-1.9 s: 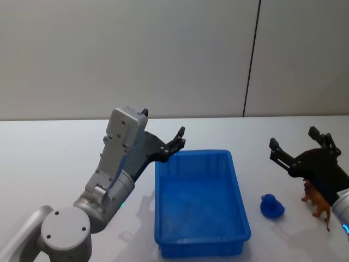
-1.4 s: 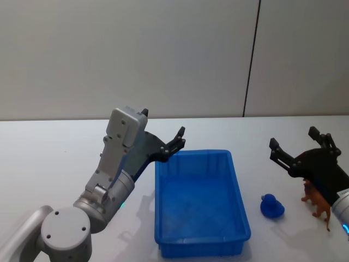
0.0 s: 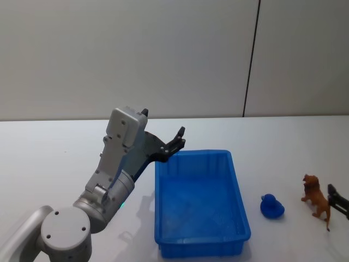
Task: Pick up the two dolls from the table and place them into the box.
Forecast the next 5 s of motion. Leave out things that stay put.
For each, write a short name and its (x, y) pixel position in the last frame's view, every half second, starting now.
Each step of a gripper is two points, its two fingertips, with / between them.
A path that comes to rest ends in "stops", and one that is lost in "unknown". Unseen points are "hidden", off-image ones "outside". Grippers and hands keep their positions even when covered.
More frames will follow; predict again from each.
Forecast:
brown toy lion: (316, 197) (316, 197) (316, 197) (316, 197) (312, 195) (311, 184) (306, 156) (281, 155) (245, 173) (209, 190) (193, 207)
robot's right gripper: (330, 190)/outside (317, 195)/outside (307, 200)/(341, 190) (298, 204)/(325, 196) (300, 203)/(315, 198) (300, 194)/(314, 190) (296, 162)/(311, 157) (271, 142)/(286, 136) (225, 152)/(239, 144) (180, 182)/(194, 173) (159, 199)/(183, 180)

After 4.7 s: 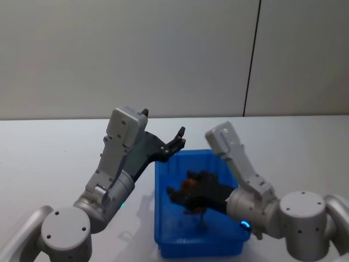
brown toy lion: (194, 198) (191, 214) (191, 217) stops
robot's right gripper: (168, 192)/(187, 177) (164, 196)/(190, 176) (207, 166)/(234, 148) (261, 151)/(289, 136) (274, 174)/(300, 159) (279, 203)/(306, 187) (272, 213)/(298, 196) (260, 214)/(285, 197) (255, 211)/(280, 195) (253, 210)/(274, 196) (257, 207)/(268, 200)

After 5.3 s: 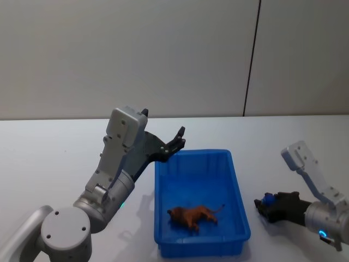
blue rubber duck: (272, 205) (270, 180) (253, 159) (233, 140) (218, 154) (208, 190) (203, 195) (202, 192) (202, 190) stops
robot's left gripper: (146, 110)/(181, 128) (146, 110)/(181, 128) (146, 110)/(181, 128) (146, 110)/(181, 128) (146, 110)/(181, 128) (146, 110)/(181, 128) (146, 110)/(181, 128) (146, 110)/(181, 128) (145, 112)/(179, 129) (123, 131)/(159, 145) (99, 164)/(134, 174)
robot's right gripper: (258, 204)/(266, 199) (256, 179)/(263, 175) (244, 140)/(249, 136) (218, 126)/(221, 123) (211, 151)/(213, 148) (209, 168)/(218, 158) (206, 177)/(223, 156) (220, 167)/(242, 146) (251, 154)/(277, 137) (288, 145)/(318, 133) (317, 142)/outside

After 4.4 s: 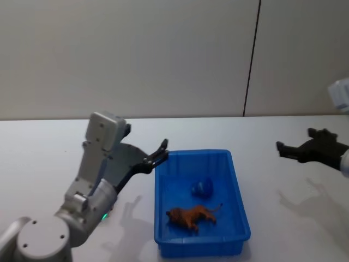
pink toy pig: hidden (107, 196) (107, 196) (107, 196) (107, 196) (110, 195) (110, 191) (112, 164) (123, 134) (146, 119) (173, 141)
robot's left gripper: (128, 126)/(163, 141) (103, 157)/(138, 168) (96, 176)/(128, 185) (96, 176)/(124, 185) (99, 181)/(124, 190) (105, 184)/(121, 190) (106, 182)/(120, 187) (109, 157)/(119, 160) (120, 120)/(130, 124) (147, 109)/(156, 114) (173, 129)/(181, 134)
robot's right gripper: (280, 147)/(309, 134) (313, 142)/(346, 133) (326, 141)/outside (330, 140)/outside stops

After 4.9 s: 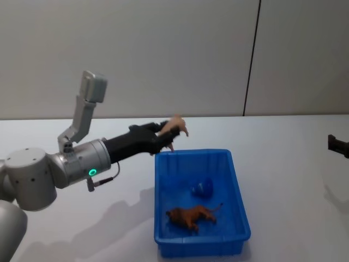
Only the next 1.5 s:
brown toy lion: (190, 217) (190, 217) (188, 221) (187, 224)
pink toy pig: (169, 131) (188, 181) (200, 194) (207, 201)
robot's left gripper: (169, 124)/(177, 129) (188, 146)/(198, 151) (187, 145)/(204, 155) (169, 122)/(191, 134)

